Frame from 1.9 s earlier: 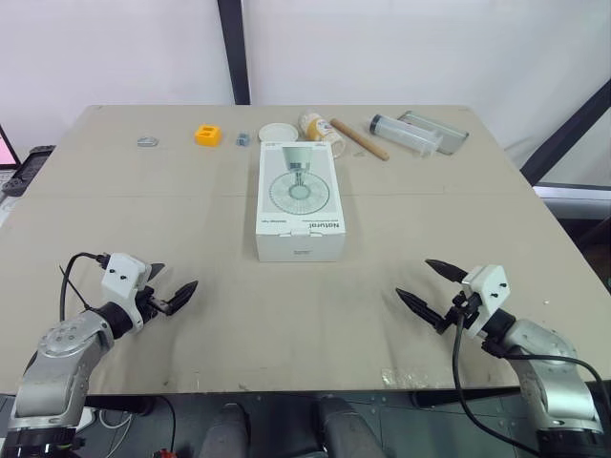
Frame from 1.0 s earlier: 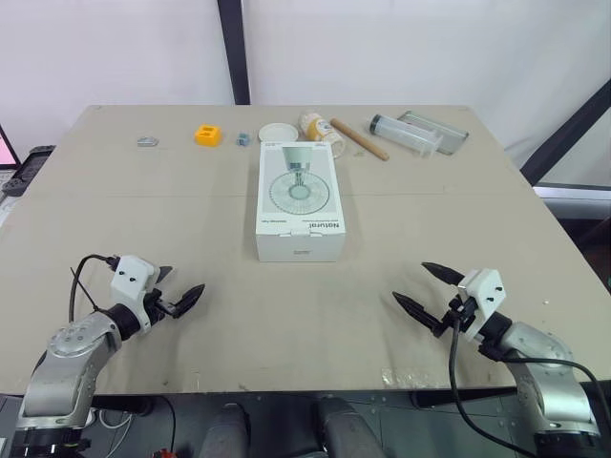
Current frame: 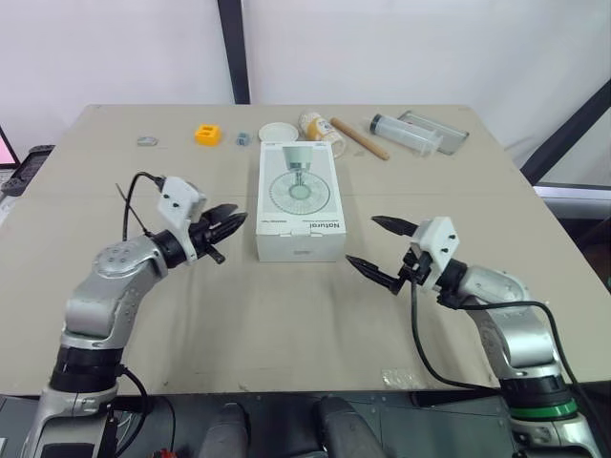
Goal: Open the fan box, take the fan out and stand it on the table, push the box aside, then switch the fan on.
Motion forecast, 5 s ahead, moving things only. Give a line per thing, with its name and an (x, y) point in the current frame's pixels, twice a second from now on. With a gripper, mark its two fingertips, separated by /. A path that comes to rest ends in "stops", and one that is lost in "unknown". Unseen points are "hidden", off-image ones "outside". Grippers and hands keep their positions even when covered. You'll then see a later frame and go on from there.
white fan box: (301, 202) (301, 202) (301, 202) (301, 202) (301, 202) (301, 202) (301, 203) (302, 203) (303, 206) (303, 212) (302, 217)
left gripper: (238, 205)/(247, 214) (266, 215)/(272, 219) (272, 214)/(277, 218) (274, 214)/(278, 218) (276, 215)/(281, 219) (277, 215)/(282, 219) (277, 215)/(282, 219) stops
right gripper: (370, 218)/(345, 255) (338, 211)/(313, 249) (321, 205)/(299, 246) (319, 200)/(299, 241) (320, 202)/(300, 241) (320, 197)/(298, 235) (319, 209)/(300, 249) (318, 226)/(303, 267) (324, 237)/(310, 278) (341, 240)/(323, 276) (353, 243)/(332, 275)

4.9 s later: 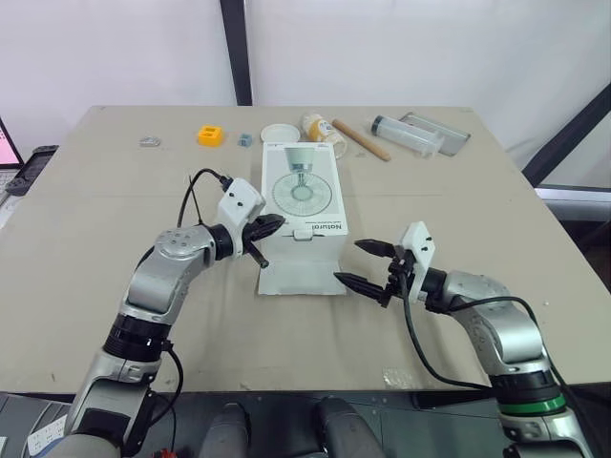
left gripper: (282, 216)/(285, 219) (282, 216)/(286, 219) (283, 216)/(287, 219) (284, 216)/(288, 219) (284, 216)/(288, 219) (285, 217)/(289, 221) (284, 216)/(288, 220) (274, 207)/(279, 211) (258, 187)/(262, 191) (255, 175)/(259, 178) (267, 187)/(271, 190)
right gripper: (354, 242)/(333, 274) (349, 247)/(328, 278) (345, 253)/(323, 281) (340, 258)/(318, 285) (340, 258)/(318, 286) (337, 260)/(317, 289) (336, 255)/(316, 287) (336, 244)/(315, 278) (333, 229)/(317, 258) (333, 208)/(330, 212) (330, 209)/(327, 212)

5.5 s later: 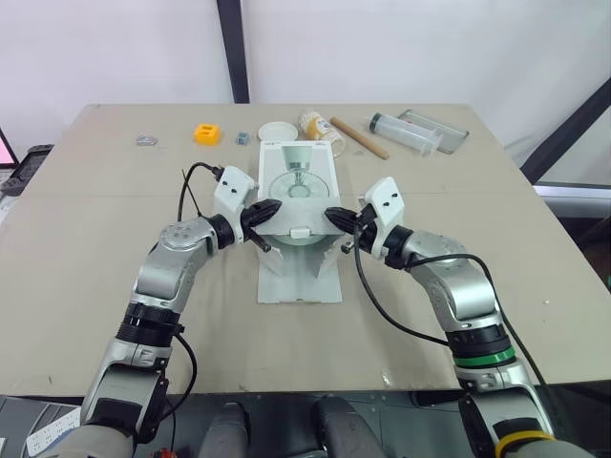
left gripper: (278, 199)/(283, 202) (279, 199)/(283, 202) (279, 199)/(284, 202) (279, 200)/(284, 203) (280, 201)/(284, 204) (282, 202)/(286, 205) (283, 203)/(287, 206) (283, 204)/(287, 207) (283, 205)/(287, 208) (294, 229)/(298, 233) (280, 254)/(284, 258)
right gripper: (327, 209)/(325, 213) (314, 237)/(312, 240) (342, 252)/(339, 256) (346, 244)/(343, 248) (341, 233)/(339, 237) (343, 223)/(341, 227) (341, 217)/(339, 221) (333, 215)/(331, 218) (325, 213)/(323, 216) (321, 212)/(319, 216) (319, 212)/(317, 216)

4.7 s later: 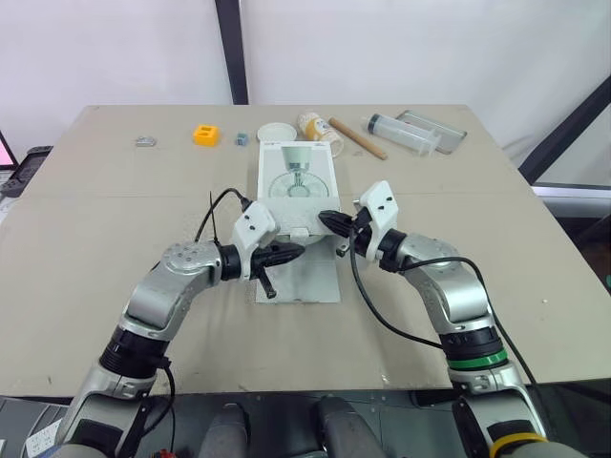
left gripper: (302, 245)/(305, 249) (265, 260)/(269, 263) (235, 238)/(238, 241) (247, 226)/(250, 229) (251, 224)/(255, 227) (252, 221)/(256, 224) (253, 217)/(257, 220) (254, 235)/(257, 238) (256, 253)/(258, 256) (265, 266)/(265, 270) (284, 272)/(284, 277)

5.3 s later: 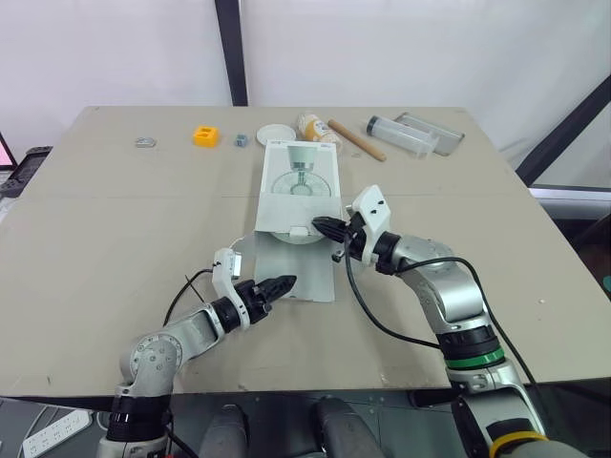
mint green desk fan: (299, 214) (299, 214) (299, 214) (299, 214) (299, 214) (299, 214) (299, 212) (298, 213) (295, 225) (292, 237) (289, 249)
left gripper: (296, 276)/(295, 281) (299, 264)/(298, 269) (303, 253)/(302, 258) (306, 242)/(305, 248) (306, 238)/(305, 244) (306, 234)/(305, 240) (305, 230)/(304, 237) (303, 230)/(301, 238) (296, 244)/(294, 251) (290, 259)/(288, 265) (284, 273)/(282, 279)

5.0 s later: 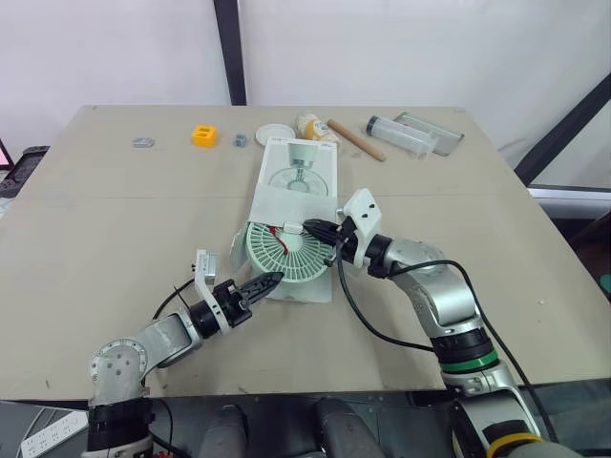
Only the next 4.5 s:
mint green desk fan: (289, 249) (288, 254) (287, 256) (287, 256) (288, 257) (289, 263) (288, 276) (288, 286) (289, 288) (290, 290)
left gripper: (284, 273)/(282, 279) (287, 285)/(286, 290) (279, 281)/(276, 289) (274, 271)/(267, 282) (276, 268)/(269, 279) (277, 274)/(270, 285) (276, 291)/(268, 303) (265, 297)/(260, 310) (218, 254)/(228, 276) (180, 219)/(202, 248)
right gripper: (305, 220)/(303, 225) (304, 221)/(302, 225) (303, 221)/(301, 225) (303, 221)/(301, 225) (303, 221)/(301, 225) (303, 222)/(301, 226) (303, 222)/(301, 226) (306, 221)/(303, 226) (320, 214)/(314, 223) (332, 209)/(324, 220)

